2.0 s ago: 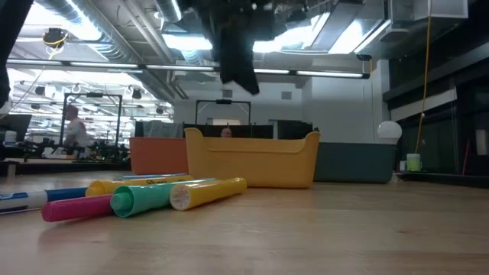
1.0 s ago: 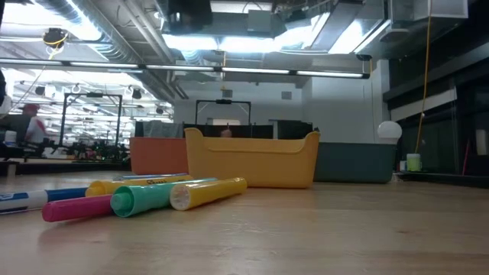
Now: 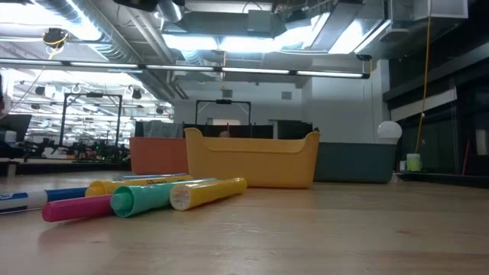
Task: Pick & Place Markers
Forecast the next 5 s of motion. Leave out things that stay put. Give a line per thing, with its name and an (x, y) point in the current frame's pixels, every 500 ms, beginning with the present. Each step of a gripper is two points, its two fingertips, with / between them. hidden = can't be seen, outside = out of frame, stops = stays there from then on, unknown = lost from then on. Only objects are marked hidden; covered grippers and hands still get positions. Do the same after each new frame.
robot's left gripper: (181, 4)/outside (164, 50)/(187, 30) (153, 99)/(174, 91) (159, 125)/(180, 122) (148, 135)/(177, 135) (143, 140)/(169, 142) (128, 138)/(155, 139) (126, 135)/(150, 135) (125, 143)/(151, 143) (139, 157)/(166, 155) (130, 177)/(159, 176)

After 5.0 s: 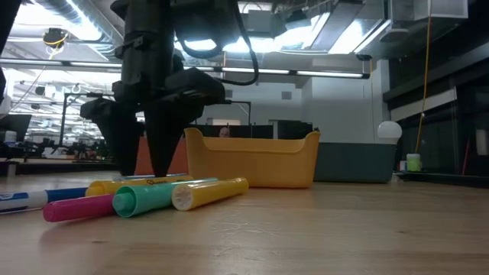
light blue marker: (151, 181) (151, 181) (148, 181) (143, 178) (147, 153) (162, 102) (176, 65) (191, 43) (197, 37) (204, 40) (202, 56)
robot's left gripper: (130, 177)/(159, 176) (127, 187)/(157, 189) (129, 188)/(148, 190) (133, 189)/(140, 189) (134, 166)/(142, 167) (160, 103)/(167, 100) (168, 73)/(174, 69) (182, 52)/(187, 48) (196, 39)/(200, 35) (199, 49)/(202, 45) (197, 64)/(199, 61)

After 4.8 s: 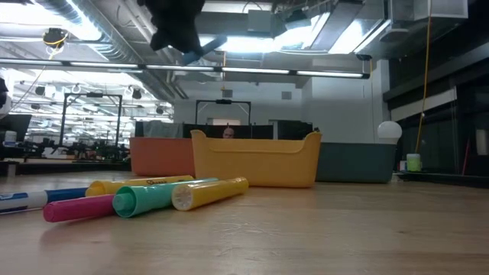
light blue marker: (204, 50) (199, 64) (195, 83) (190, 103) (184, 125) hidden hidden hidden hidden hidden hidden
robot's left gripper: (198, 59)/(200, 55) (193, 72)/(195, 69) (184, 80)/(186, 79) (182, 104)/(183, 104) (177, 128)/(177, 128) (172, 150)/(171, 149) (170, 154)/(170, 153) (170, 154)/(168, 153) (167, 154)/(165, 154) (162, 154)/(162, 154) (168, 132)/(168, 132)

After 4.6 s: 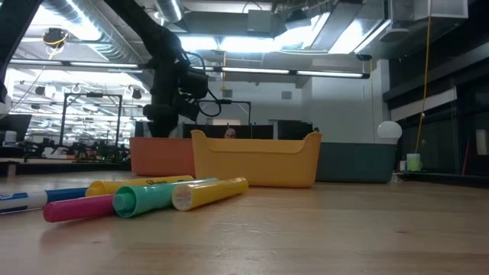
robot's left gripper: (161, 153)/(161, 153) (172, 123)/(172, 123) (183, 87)/(183, 87) (186, 58)/(187, 58) (179, 35)/(179, 35) (157, 4)/(157, 4) outside outside (146, 31)/(146, 31) (149, 65)/(149, 64) (144, 118)/(144, 118)

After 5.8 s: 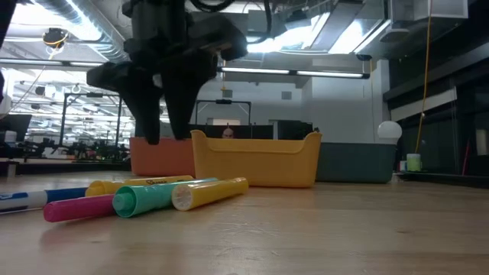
yellow Crayola marker: (138, 186) (138, 186) (137, 186) (135, 186) (132, 186) (126, 186) (128, 179) (144, 136) (159, 85) (189, 19) (191, 28)
blue and white Expo marker: (37, 199) (37, 199) (37, 199) (36, 199) (31, 198) (19, 193) (9, 189) hidden hidden hidden hidden
robot's left gripper: (155, 143)/(178, 138) (154, 155)/(179, 151) (147, 177)/(171, 177) (143, 194)/(166, 196) (146, 196)/(158, 197) (146, 197)/(156, 198) (148, 190)/(156, 190) (163, 156)/(172, 156) (180, 102)/(189, 98) (207, 36)/(213, 29) (222, 18)/(227, 10)

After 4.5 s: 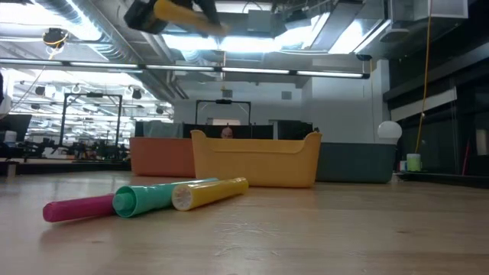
yellow Crayola marker: (189, 19) (191, 28) (193, 38) (192, 49) (183, 67) (177, 79) (174, 97) (173, 121) hidden hidden hidden
robot's left gripper: (207, 36)/(213, 29) (222, 18)/(227, 10) (229, 18)/(233, 12) (203, 52)/(206, 48) (194, 68)/(196, 66) (186, 78)/(186, 77) (183, 96)/(183, 96) (183, 121)/(183, 121) (183, 139)/(183, 139) stops

